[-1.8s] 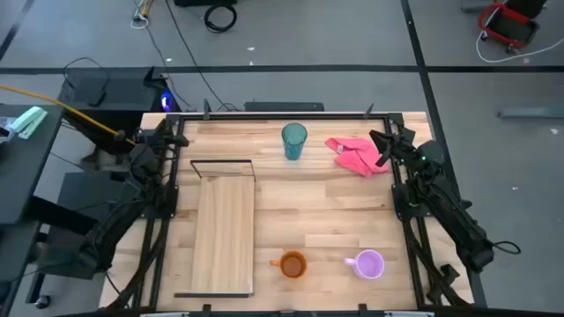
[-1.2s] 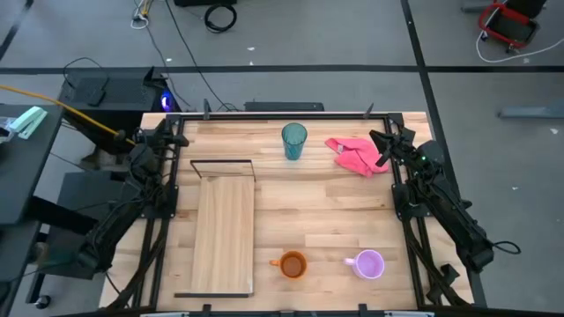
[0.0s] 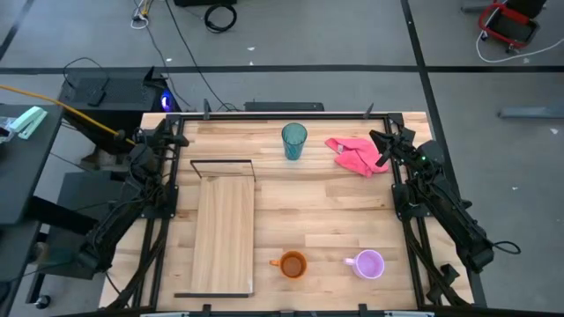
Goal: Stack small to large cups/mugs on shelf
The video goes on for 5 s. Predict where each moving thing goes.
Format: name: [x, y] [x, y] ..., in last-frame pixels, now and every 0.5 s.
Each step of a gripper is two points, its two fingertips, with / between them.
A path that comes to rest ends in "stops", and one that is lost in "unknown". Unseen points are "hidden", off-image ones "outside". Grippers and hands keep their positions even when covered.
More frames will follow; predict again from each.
robot's left gripper: [166, 120]/[170, 120] [166, 120]/[170, 120] [165, 119]/[169, 119] [176, 121]/[178, 120] [188, 126]/[187, 127] [152, 133]/[149, 137] [130, 133]/[126, 139] [153, 117]/[150, 122] [199, 92]/[197, 97] [247, 141]/[243, 145] [245, 219]/[240, 223]
robot's right gripper: [370, 132]/[371, 131] [370, 132]/[371, 131] [370, 132]/[371, 131] [370, 131]/[371, 131] [374, 128]/[373, 128] [410, 119]/[409, 118] [445, 135]/[443, 132] [425, 107]/[423, 105] [373, 73]/[372, 73] [358, 144]/[355, 143] [376, 230]/[373, 230]

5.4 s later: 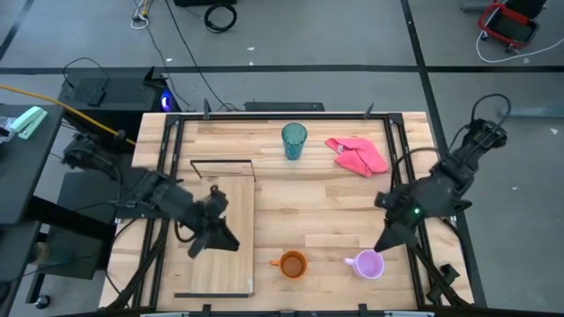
purple mug: [368, 264] [368, 264] [368, 264] [368, 264] [368, 264] [368, 265] [368, 266] [366, 263] [352, 236] [318, 197] [291, 191]
robot's left gripper: [238, 246]/[237, 250] [227, 234]/[229, 238] [245, 246]/[247, 250] [246, 247]/[248, 251] [246, 247]/[248, 251] [246, 247]/[248, 251] [246, 247]/[248, 251] [246, 247]/[248, 251] [247, 238]/[249, 241] [254, 210]/[256, 212] [252, 200]/[253, 201]
robot's right gripper: [376, 251]/[376, 250] [380, 234]/[381, 233] [382, 240]/[383, 238] [380, 255]/[383, 250] [378, 259]/[382, 253] [377, 258]/[382, 253] [376, 260]/[380, 256] [377, 258]/[377, 257] [366, 222]/[366, 222] [327, 178]/[327, 178] [301, 184]/[301, 184]

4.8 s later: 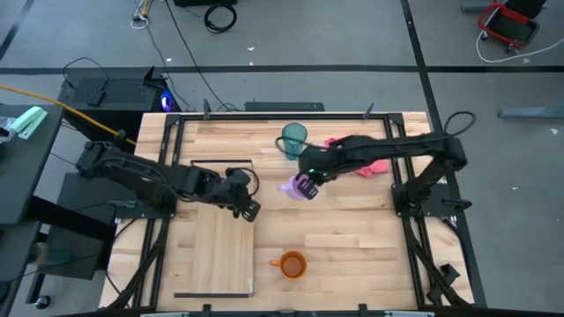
purple mug: [299, 187] [279, 198] [278, 197] [277, 196] [276, 196] [276, 197] [276, 197] [276, 197] [285, 199] stops
robot's left gripper: [253, 201]/[254, 202] [252, 200]/[252, 201] [252, 200]/[252, 201] [252, 200]/[252, 200] [253, 200]/[254, 200] [257, 195]/[260, 197] [264, 188]/[267, 190] [261, 189]/[265, 191] [266, 194]/[270, 195] [274, 195]/[278, 196] [275, 194]/[279, 195]
robot's right gripper: [309, 178]/[309, 178] [285, 187]/[285, 187] [285, 183]/[285, 183] [285, 186]/[285, 186] [283, 188]/[285, 186] [285, 187]/[288, 183] [310, 185]/[313, 180] [335, 196]/[338, 190] [337, 200]/[340, 194] [334, 200]/[336, 195] [310, 194]/[313, 191]

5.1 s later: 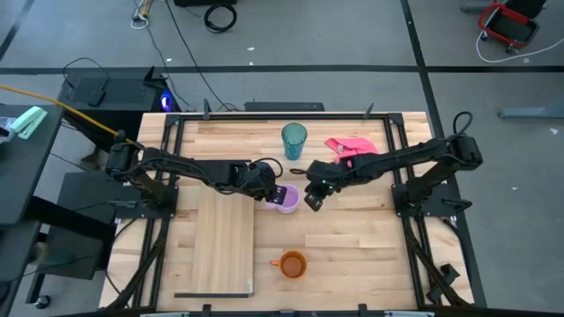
purple mug: [285, 199] [285, 199] [281, 199] [279, 200] [278, 200] [278, 201] [276, 200] [272, 196] [246, 200] [226, 198] [223, 194]
robot's left gripper: [274, 194]/[279, 195] [271, 193]/[275, 195] [270, 194]/[274, 195] [269, 193]/[272, 194] [266, 197]/[270, 198] [267, 197]/[269, 198] [269, 197]/[269, 197] [267, 188]/[268, 189] [235, 191]/[235, 191] [211, 195]/[211, 195] [212, 189]/[212, 189]
robot's right gripper: [307, 193]/[309, 190] [303, 202]/[304, 199] [295, 201]/[297, 199] [292, 202]/[294, 200] [292, 202]/[294, 199] [292, 204]/[294, 201] [293, 205]/[294, 203] [308, 199]/[309, 196] [336, 197]/[337, 194] [338, 210]/[339, 207] [332, 208]/[333, 205]

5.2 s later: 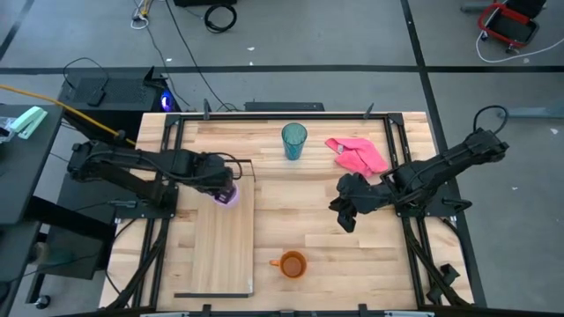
robot's left gripper: [217, 185]/[217, 185] [217, 188]/[217, 189] [216, 190]/[216, 190] [216, 190]/[217, 191] [218, 191]/[218, 191] [215, 190]/[219, 192] [214, 188]/[219, 190] [228, 187]/[231, 189] [238, 201]/[241, 203] [238, 217]/[239, 220] [237, 217]/[239, 220]
robot's right gripper: [329, 208]/[331, 204] [328, 209]/[329, 206] [328, 209]/[329, 206] [330, 213]/[331, 211] [329, 214]/[330, 212] [329, 214]/[330, 212] [329, 214]/[330, 212] [331, 226]/[332, 223] [319, 247]/[320, 244] [306, 254]/[307, 248] [316, 266]/[316, 260]

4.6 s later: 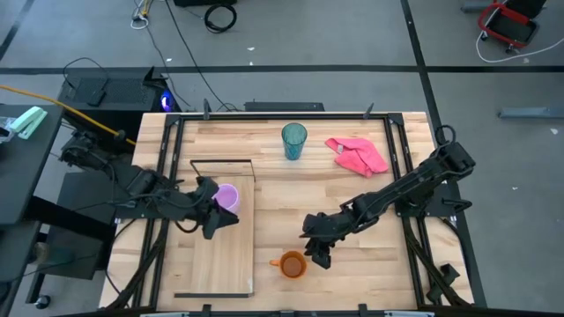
orange mug: [292, 265] [292, 265] [292, 265] [283, 262] [278, 258] [275, 256] [273, 255] [272, 254] stops
robot's left gripper: [238, 217]/[239, 220] [238, 216]/[239, 219] [243, 223]/[244, 226] [249, 241]/[250, 243] [256, 248]/[258, 249] [257, 252]/[259, 253] [260, 256]/[261, 256] [259, 248]/[260, 248] [261, 248]/[262, 249] [259, 256]/[259, 257] [256, 250]/[256, 250]
robot's right gripper: [305, 255]/[306, 249] [319, 268]/[319, 261] [308, 277]/[308, 270] [296, 270]/[297, 264] [290, 264]/[291, 258] [291, 271]/[291, 265] [286, 265]/[287, 259] [286, 265]/[286, 259] [287, 267]/[288, 261] [287, 269]/[286, 263] [283, 262]/[284, 256]

